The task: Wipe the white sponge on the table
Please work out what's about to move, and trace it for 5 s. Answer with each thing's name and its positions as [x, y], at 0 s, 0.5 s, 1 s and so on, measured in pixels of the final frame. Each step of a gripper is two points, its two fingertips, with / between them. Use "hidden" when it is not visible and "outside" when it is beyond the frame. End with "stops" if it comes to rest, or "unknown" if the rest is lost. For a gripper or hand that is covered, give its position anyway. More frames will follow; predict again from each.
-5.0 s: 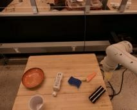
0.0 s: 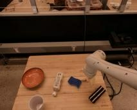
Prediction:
robot's right gripper: [91, 84]/[81, 71] [90, 84]/[80, 72] [89, 84]/[79, 72] [88, 83]/[77, 72] [86, 83]/[75, 73] [85, 83]/[74, 73] [84, 83]/[75, 71] [81, 85]/[73, 72] [79, 87]/[72, 74] [79, 87]/[74, 74] [79, 87]/[74, 74]

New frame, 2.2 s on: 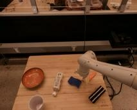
robot's right gripper: [86, 83]/[75, 73] [85, 83]/[75, 72] [83, 83]/[74, 71] [80, 86]/[73, 73] [79, 87]/[73, 74] [79, 87]/[74, 74] [79, 87]/[74, 74] [78, 87]/[74, 74] [77, 88]/[74, 75] [76, 88]/[74, 75] [76, 87]/[74, 74]

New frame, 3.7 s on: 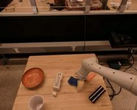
robot's right gripper: [78, 87]/[75, 74] [76, 88]/[74, 75] [76, 87]/[74, 74] [76, 86]/[74, 74] [76, 84]/[74, 75] [75, 79]/[74, 76] [74, 76]/[74, 75] [75, 77]/[75, 75] [75, 77]/[75, 75] stops

